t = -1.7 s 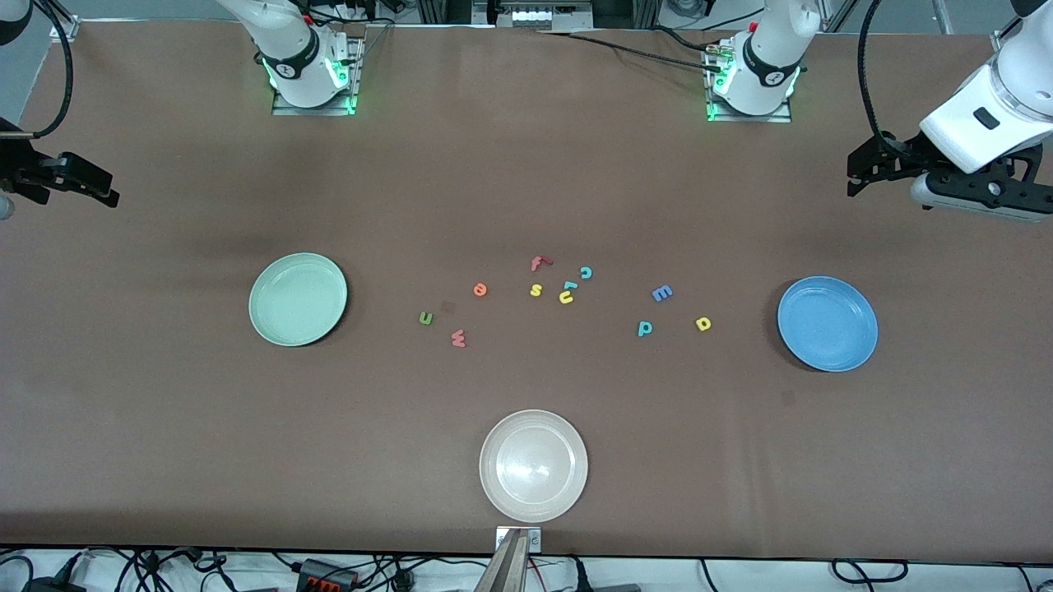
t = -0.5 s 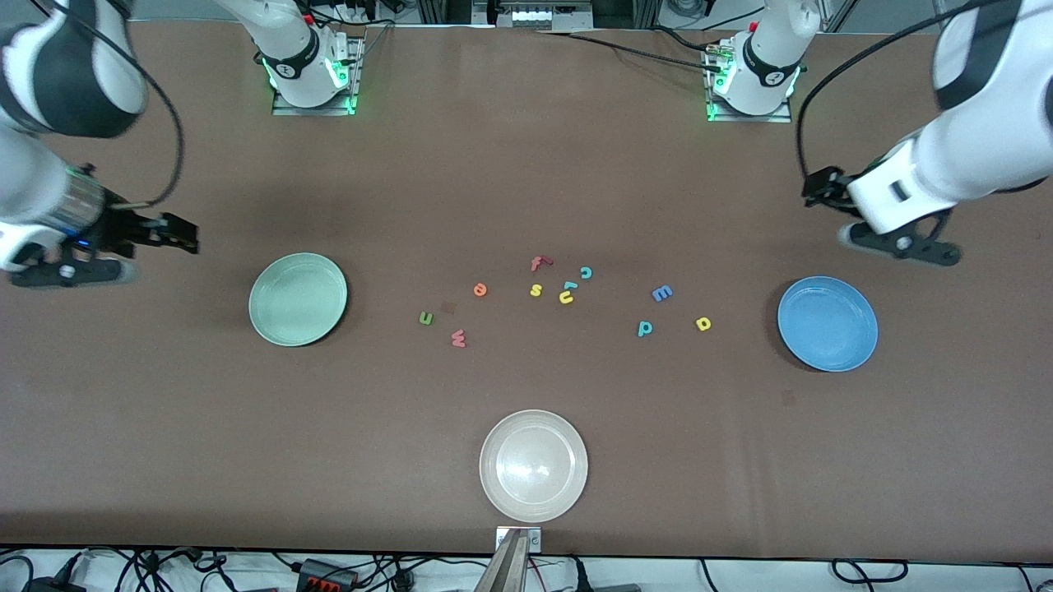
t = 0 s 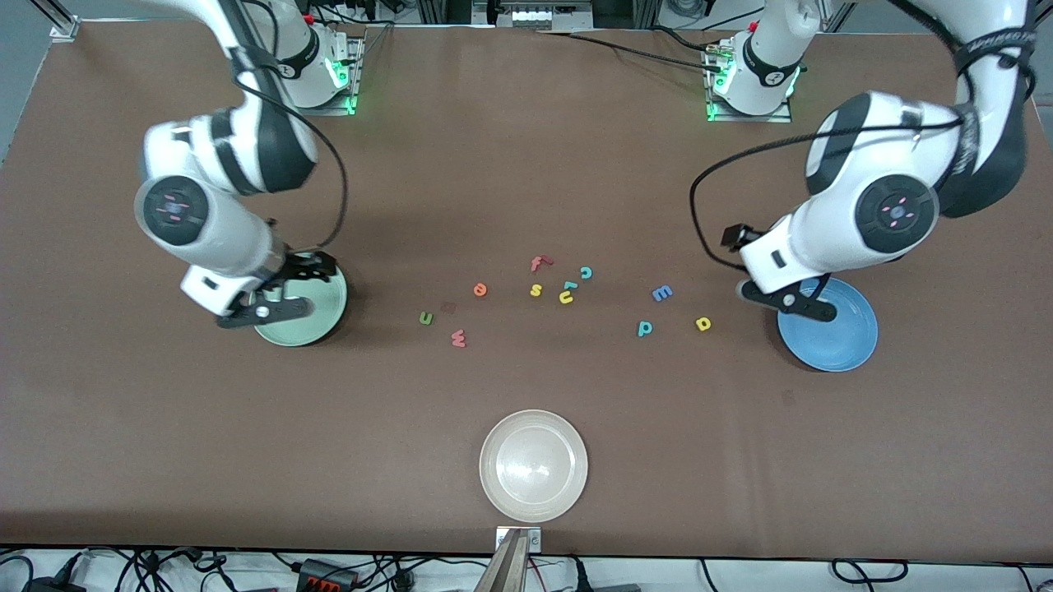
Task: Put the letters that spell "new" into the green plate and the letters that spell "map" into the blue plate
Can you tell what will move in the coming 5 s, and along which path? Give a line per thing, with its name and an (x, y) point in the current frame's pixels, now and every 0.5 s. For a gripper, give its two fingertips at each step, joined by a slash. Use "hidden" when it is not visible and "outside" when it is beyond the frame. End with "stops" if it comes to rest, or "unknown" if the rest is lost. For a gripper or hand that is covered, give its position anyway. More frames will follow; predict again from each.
robot's left gripper: (734, 246)/(787, 261) (661, 307)/(708, 316) (635, 329)/(677, 338) (629, 322)/(657, 328) (639, 326)/(651, 329) (678, 317)/(691, 319) (785, 306)/(799, 309) (808, 316)/(820, 320) (790, 308)/(818, 319) (732, 307)/(776, 319) (666, 326)/(707, 320)
robot's right gripper: (271, 286)/(323, 278) (354, 303)/(400, 298) (392, 319)/(433, 321) (402, 320)/(434, 323) (410, 320)/(436, 323) (418, 321)/(431, 323) (411, 316)/(422, 318) (316, 308)/(329, 309) (292, 309)/(304, 308) (288, 305)/(312, 305) (317, 309)/(363, 306)

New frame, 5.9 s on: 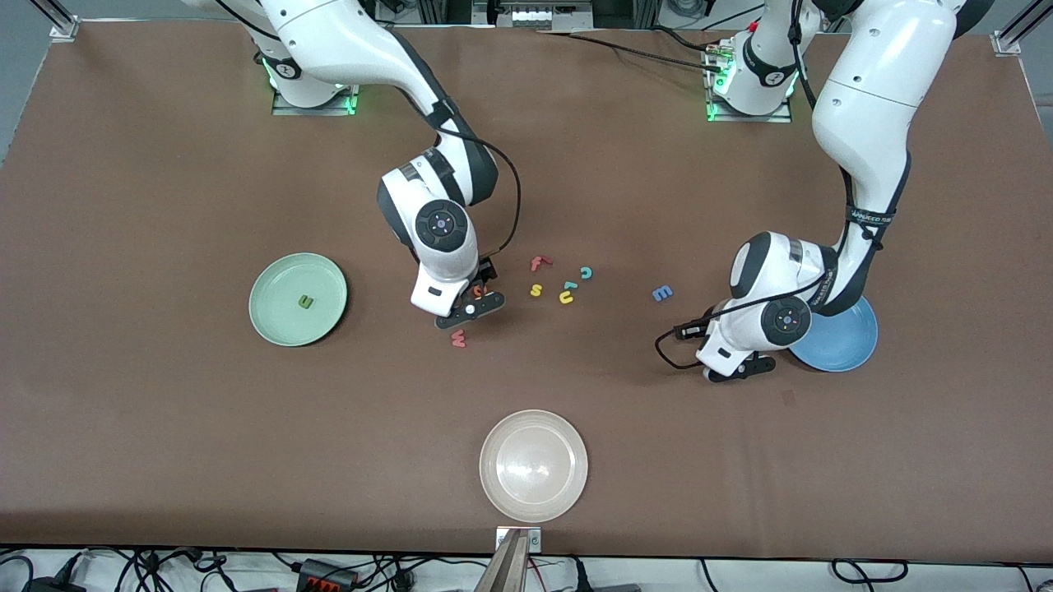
orange letter e: (480, 289) hidden hidden hidden hidden hidden hidden hidden hidden (324, 298) (324, 298)
robot's left gripper: (682, 330)/(712, 323) (692, 329)/(704, 326) (734, 319)/(747, 318) (824, 309)/(837, 312) (810, 300)/(824, 303) (801, 297)/(842, 308) (727, 281)/(765, 308) (654, 278)/(682, 311) (650, 274)/(673, 308) (657, 287)/(667, 301) (677, 294)/(684, 303)
robot's right gripper: (437, 301)/(478, 285) (460, 295)/(489, 272) (468, 299)/(486, 281) (472, 297)/(483, 286) (469, 302)/(478, 293) (330, 314)/(343, 308) (307, 298)/(320, 294) (305, 297)/(328, 289) (301, 320)/(347, 304) (382, 339)/(425, 320) (416, 347)/(454, 337)

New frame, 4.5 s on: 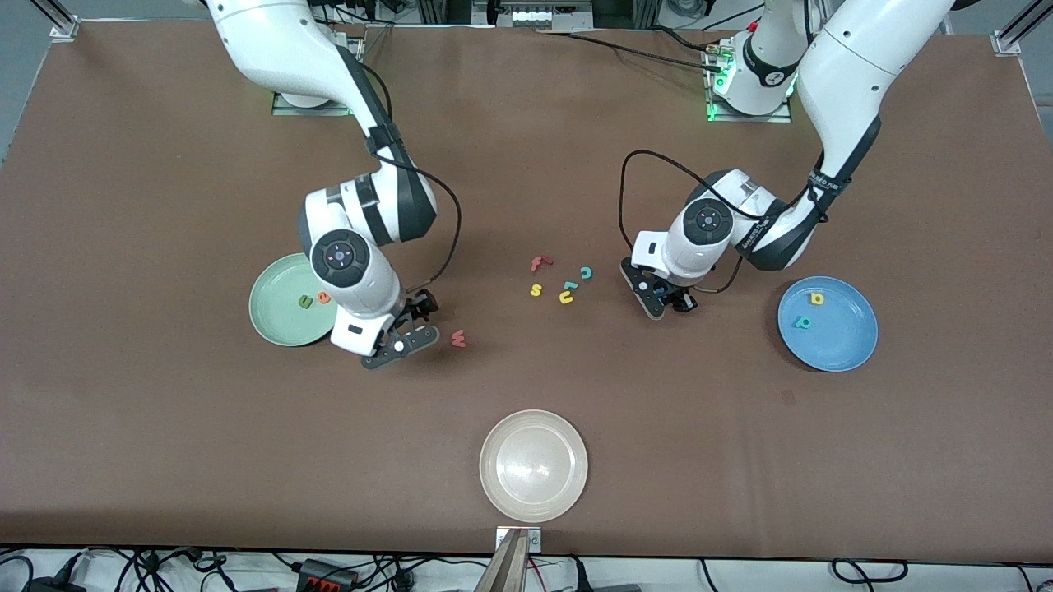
red letter w: (459, 339) (459, 339) hidden hidden hidden hidden (315, 323) (275, 295) stops
robot's left gripper: (657, 286)/(667, 302) (672, 293)/(679, 303) (760, 308)/(771, 317) (833, 319)/(845, 325) (822, 321)/(840, 329) (818, 314)/(860, 335) (798, 280)/(850, 297) (816, 250)/(876, 267) (875, 237)/(941, 240) (866, 219)/(931, 219) (864, 207)/(929, 214)
robot's right gripper: (378, 338)/(421, 318) (412, 348)/(451, 338) (443, 336)/(469, 333) (446, 338)/(468, 335) (450, 339)/(463, 337) (428, 335)/(440, 333) (298, 315)/(310, 312) (268, 290)/(280, 287) (271, 297)/(283, 294) (234, 298)/(277, 286) (175, 273)/(226, 266)

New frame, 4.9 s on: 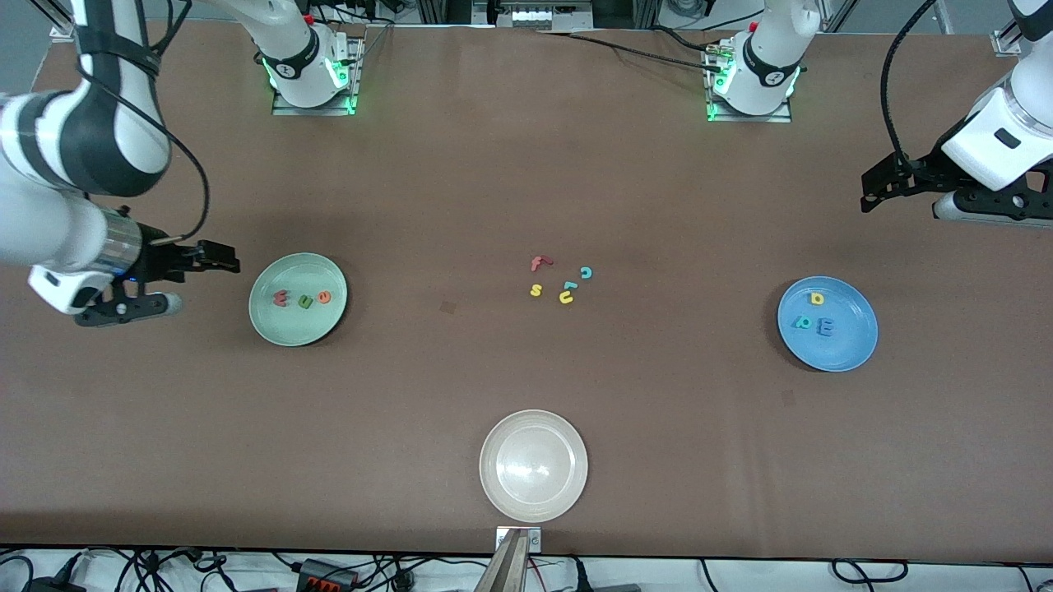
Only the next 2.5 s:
robot's right gripper: (184, 276)/(235, 267) (79, 245)/(135, 248) (24, 223)/(90, 226) (15, 230)/(84, 233) (0, 227)/(67, 233) (8, 228)/(74, 234)

